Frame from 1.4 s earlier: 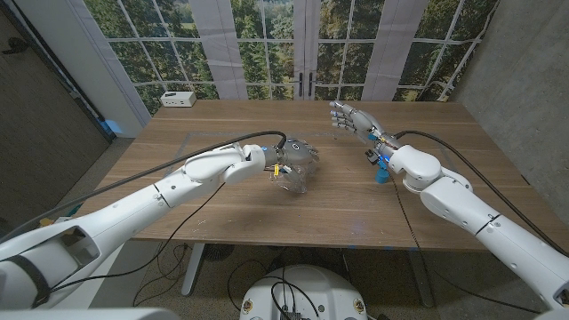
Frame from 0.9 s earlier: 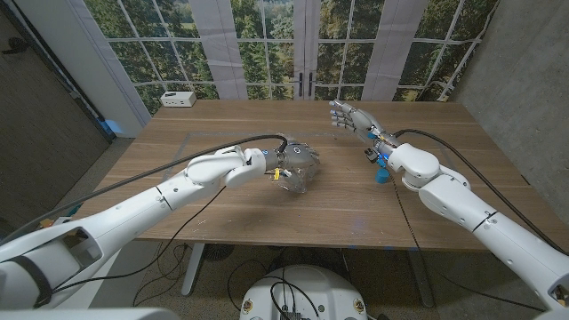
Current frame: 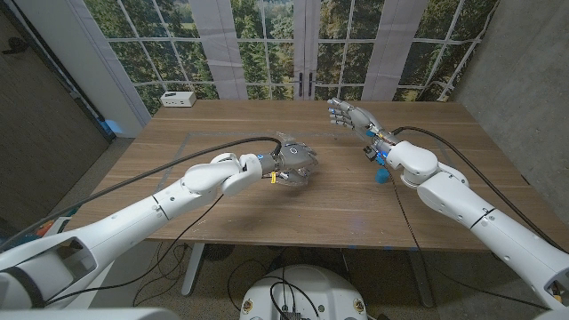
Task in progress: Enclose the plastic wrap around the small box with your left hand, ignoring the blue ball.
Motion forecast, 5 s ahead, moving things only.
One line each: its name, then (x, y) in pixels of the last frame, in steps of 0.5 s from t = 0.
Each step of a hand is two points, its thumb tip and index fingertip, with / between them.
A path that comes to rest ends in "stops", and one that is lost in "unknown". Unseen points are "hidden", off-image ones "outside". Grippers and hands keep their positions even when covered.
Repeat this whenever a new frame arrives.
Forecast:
clear plastic wrap: (293, 160) (288, 158) (283, 156) (281, 153) (281, 151) (284, 149) (288, 148) stops
left hand: (305, 181)/(317, 163) (299, 164)/(308, 147) (293, 148)/(298, 133) (288, 142)/(292, 127) (285, 142)/(289, 127) (290, 143)/(295, 129) (296, 140)/(301, 126) (302, 135)/(304, 117) (306, 133)/(306, 117) (312, 143)/(314, 127) (317, 153)/(316, 137)

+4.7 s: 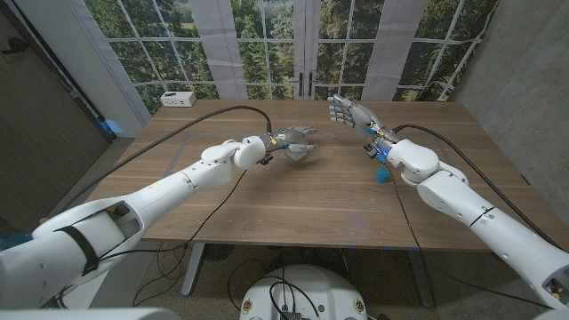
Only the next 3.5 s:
left hand: (315, 147)/(317, 131) (319, 157)/(315, 141) (321, 159)/(316, 143) (320, 157)/(315, 141) (316, 143)/(312, 124) (307, 131)/(301, 114) (297, 119)/(290, 104) (290, 109)/(281, 96)
right hand: (335, 95)/(328, 99) (335, 95)/(328, 99) (335, 94)/(328, 99) (335, 95)/(328, 99) (336, 96)/(329, 99) (339, 94)/(332, 97) (342, 92)/(336, 94) (345, 91)/(339, 92)

